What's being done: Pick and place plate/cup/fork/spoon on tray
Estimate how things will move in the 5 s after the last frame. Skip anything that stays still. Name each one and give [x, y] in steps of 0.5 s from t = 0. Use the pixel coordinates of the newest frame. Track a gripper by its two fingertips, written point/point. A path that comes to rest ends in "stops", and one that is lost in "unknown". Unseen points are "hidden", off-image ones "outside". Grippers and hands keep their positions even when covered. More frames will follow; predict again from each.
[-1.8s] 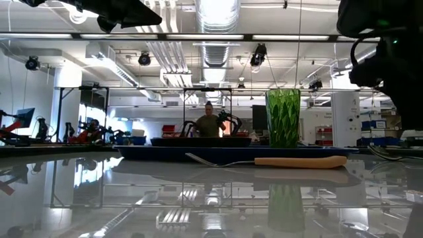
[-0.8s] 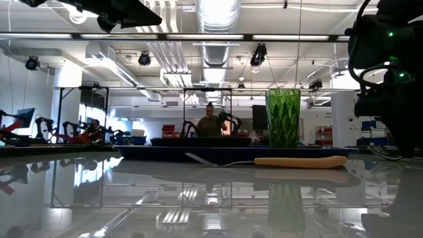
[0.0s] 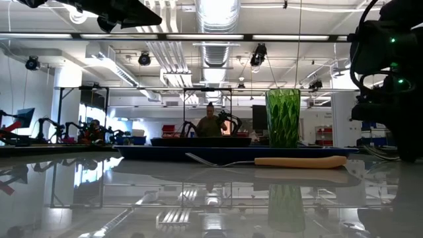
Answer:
spoon with blue handle: [410, 157] [382, 137] [354, 117] [335, 110] [328, 124] [322, 137] [319, 146] [319, 146] hidden hidden hidden
robot's right gripper: [384, 156]/[385, 156] [372, 137]/[373, 137] [327, 106]/[327, 106] [301, 116]/[302, 116] [295, 129]/[295, 130] [293, 137]/[293, 137] [295, 144]/[295, 144] stops

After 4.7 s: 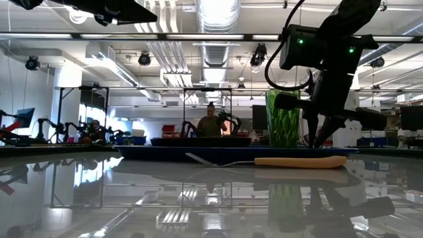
fork with orange handle: [266, 161] [266, 161] [266, 161] [266, 161] [266, 161] [266, 161] [266, 161] [266, 161] [265, 161] [254, 163] [251, 163]
robot's left gripper: [152, 18]/[153, 18] [152, 18]/[153, 18] [152, 18]/[153, 18] [153, 17]/[153, 16] [156, 10]/[157, 9] [161, 4]/[162, 3] [162, 0]/outside stops
robot's right gripper: [295, 143]/[295, 143] [291, 142]/[299, 145] [283, 124]/[300, 132] [282, 71]/[289, 85] [335, 69]/[332, 76] [343, 141]/[343, 141] [308, 138]/[308, 138] [268, 126]/[268, 126] [274, 138]/[274, 138] [263, 137]/[263, 137] [258, 116]/[258, 116]

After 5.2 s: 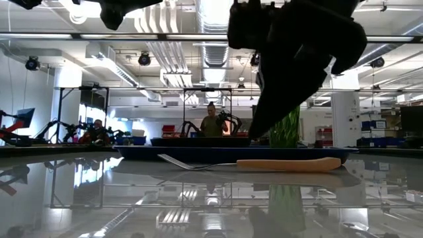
fork with orange handle: [251, 163] [251, 163] [251, 163] [251, 163] [248, 151] [244, 132] [241, 112] [266, 89] [291, 107] [293, 121] [286, 134]
robot's right gripper: [243, 115]/[243, 115] [237, 117]/[235, 118] [242, 138]/[240, 137] [245, 147]/[243, 146] [248, 153]/[246, 152] [247, 152]/[246, 152] [229, 87]/[229, 90] [240, 77]/[244, 80] [273, 106]/[276, 108] [271, 123]/[275, 125] [266, 131]/[269, 132]

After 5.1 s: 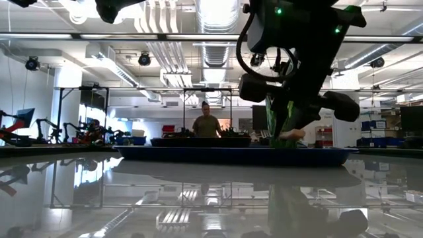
robot's left gripper: outside outside outside outside outside stops
robot's right gripper: [265, 132]/[269, 133] [267, 143]/[271, 144] [263, 137]/[280, 140] [272, 94]/[275, 95] [285, 130]/[285, 130] [280, 146]/[280, 146] [246, 131]/[246, 131] [246, 132]/[246, 132] [248, 140]/[248, 140] [258, 144]/[258, 144] [261, 139]/[261, 139]

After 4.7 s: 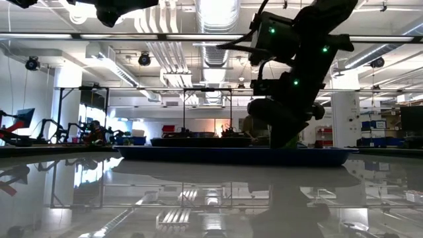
robot's left gripper: [156, 1]/outside [156, 2]/[157, 0] [156, 1]/[157, 0] [156, 1]/[157, 0] [136, 0]/outside [101, 4]/[100, 2] [95, 21]/[94, 19] [96, 32]/[95, 31] [99, 47]/[98, 46] stops
robot's right gripper: [260, 142]/[260, 142] [262, 141]/[262, 141] [268, 142]/[268, 142] [261, 106]/[261, 106] [248, 50]/[248, 50] [262, 44]/[262, 44] [283, 39]/[283, 39] [304, 41]/[304, 41] [319, 39]/[319, 39] [329, 39]/[329, 39] [329, 57]/[329, 57]

